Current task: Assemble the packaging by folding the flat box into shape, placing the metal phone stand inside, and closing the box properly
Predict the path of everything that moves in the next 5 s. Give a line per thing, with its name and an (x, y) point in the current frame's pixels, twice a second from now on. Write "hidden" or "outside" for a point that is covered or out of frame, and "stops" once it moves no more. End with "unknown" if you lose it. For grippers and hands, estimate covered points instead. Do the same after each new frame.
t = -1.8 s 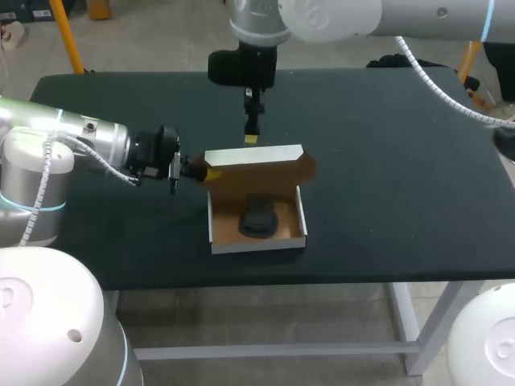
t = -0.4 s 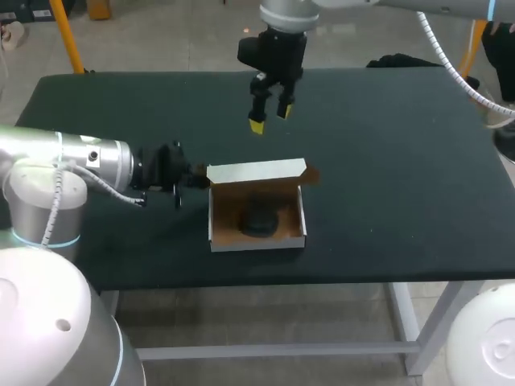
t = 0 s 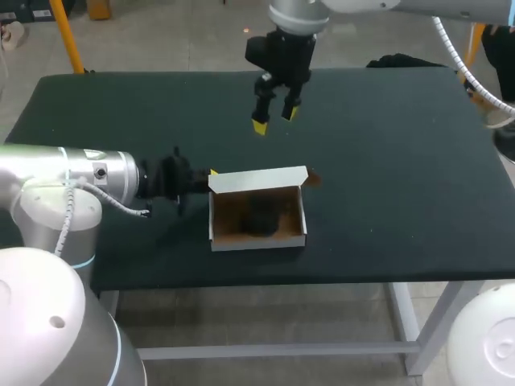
robot's left gripper: (217, 181) (216, 182) (215, 189) (216, 192) (217, 194) (216, 199) (217, 199) (217, 200) (215, 201) (201, 206) (174, 199)
robot's right gripper: (276, 121) (282, 125) (289, 142) (295, 149) (304, 161) (306, 173) (305, 185) (305, 191) stops

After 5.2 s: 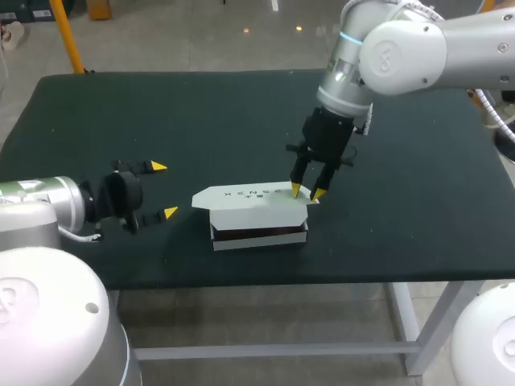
robot's left gripper: (163, 190) (164, 178) (166, 163) (173, 146) (181, 141) (186, 150) (197, 151) (202, 163) (207, 174) (212, 189) (206, 200)

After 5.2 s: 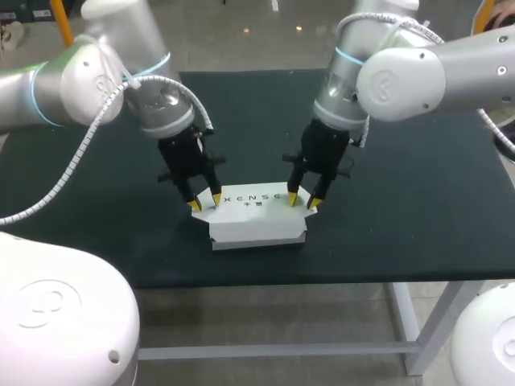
robot's left gripper: (206, 202) (208, 207) (208, 207) (210, 208) (210, 207) (210, 207) (211, 207) (211, 209) (209, 211) stops

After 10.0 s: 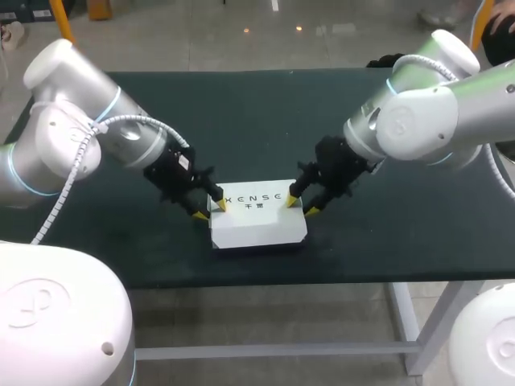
robot's left gripper: (213, 208) (214, 206) (214, 204) (214, 201) (214, 199) (215, 196) (215, 193) (213, 190) (213, 189) (215, 186) (214, 184)
robot's right gripper: (301, 207) (301, 205) (301, 201) (301, 198) (300, 196) (301, 195) (299, 192) (299, 190) (300, 188) stops

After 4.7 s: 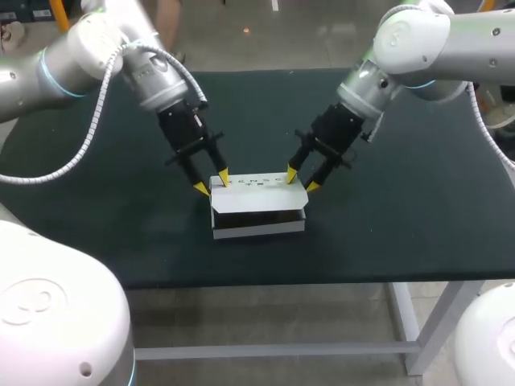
robot's left gripper: (215, 185) (213, 184) (214, 184) (214, 183) (212, 181) (209, 179) (207, 182) (210, 187) (213, 192) (213, 195) (213, 199)
robot's right gripper: (300, 184) (301, 184) (301, 184) (301, 184) (301, 179) (302, 179) (302, 182) (306, 187) (305, 193) (304, 198) (304, 202)

